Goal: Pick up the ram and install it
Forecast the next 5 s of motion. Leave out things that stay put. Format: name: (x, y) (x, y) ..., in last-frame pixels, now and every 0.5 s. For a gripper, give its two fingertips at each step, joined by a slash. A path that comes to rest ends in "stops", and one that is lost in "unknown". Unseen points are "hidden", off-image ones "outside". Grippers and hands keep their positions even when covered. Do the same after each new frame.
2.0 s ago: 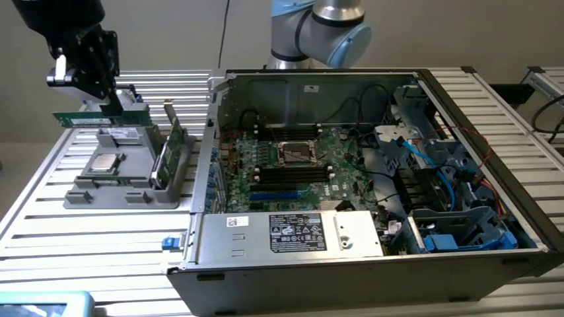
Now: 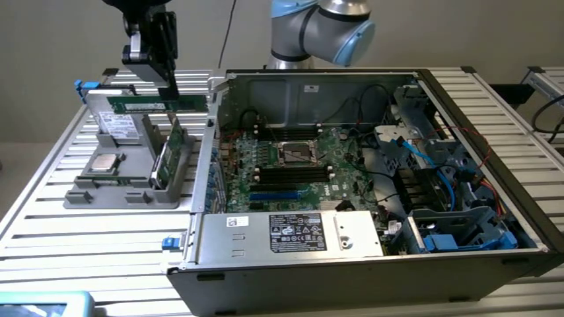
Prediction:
green RAM stick: (157, 104) (173, 103) (190, 103) (207, 103) (224, 102) (241, 102) (257, 101) (270, 99) (280, 96) (288, 93) (296, 91)
gripper: (170, 99)/(170, 100) (187, 98)/(187, 99) (204, 98)/(203, 99) (220, 97)/(220, 98) (237, 97)/(237, 98) (253, 97)/(253, 97) (270, 96)/(270, 97) (286, 95)/(286, 96) (292, 91)/(292, 92) (300, 87)/(301, 88) (310, 85)/(311, 86)

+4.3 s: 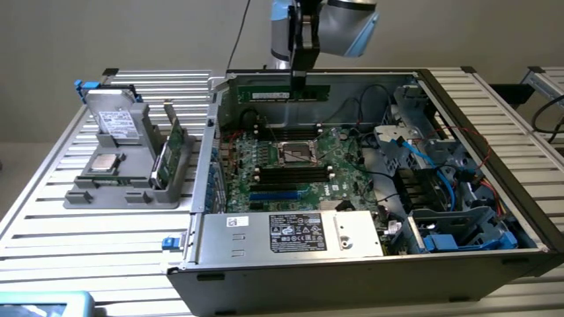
green RAM stick: (284, 94) (293, 92) (298, 90) (298, 89) (298, 88) (298, 90) (298, 93) (298, 97) (298, 100) (297, 105) (297, 109)
gripper: (296, 88)/(296, 89) (307, 86)/(307, 87) (311, 84)/(311, 85) (311, 83)/(311, 84) (310, 83)/(311, 84) (310, 84)/(310, 85) (309, 88)/(310, 88) (309, 91)/(309, 92) (309, 95)/(309, 96) (309, 99)/(309, 100) (309, 104)/(309, 105)

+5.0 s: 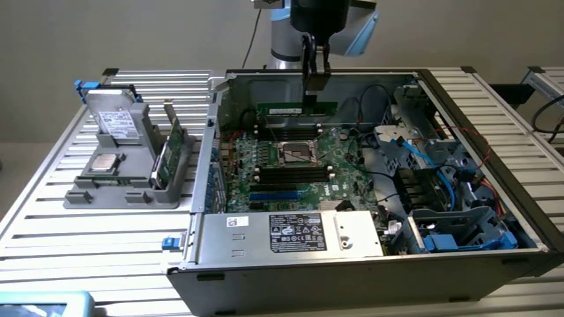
green RAM stick: (297, 109) (297, 114) (297, 118) (296, 122) (296, 126) (296, 130) (296, 133) (296, 137) (296, 141) (296, 145) (295, 149)
gripper: (309, 104)/(309, 105) (308, 108)/(308, 109) (308, 113)/(308, 114) (308, 117)/(308, 118) (307, 121)/(308, 122) (307, 125)/(307, 126) (307, 129)/(307, 130) (307, 133)/(307, 134) (306, 136)/(306, 137) (306, 140)/(306, 141) (305, 144)/(306, 145)

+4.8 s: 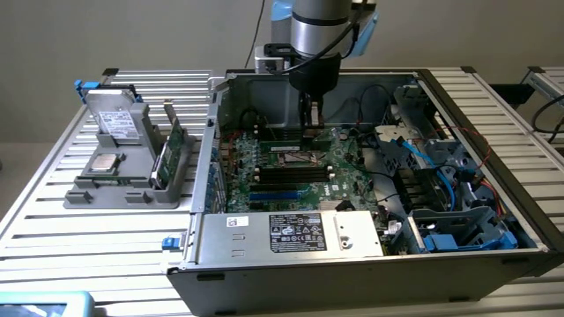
green RAM stick: (295, 147) (295, 151) (295, 154) (295, 158) (295, 161) (295, 164) (295, 165) stops
gripper: (305, 143)/(306, 143) (306, 146)/(306, 147) (306, 150)/(306, 151) (306, 153)/(306, 154) (305, 156)/(306, 157) (306, 159)/(306, 160) (305, 161)/(305, 162) stops

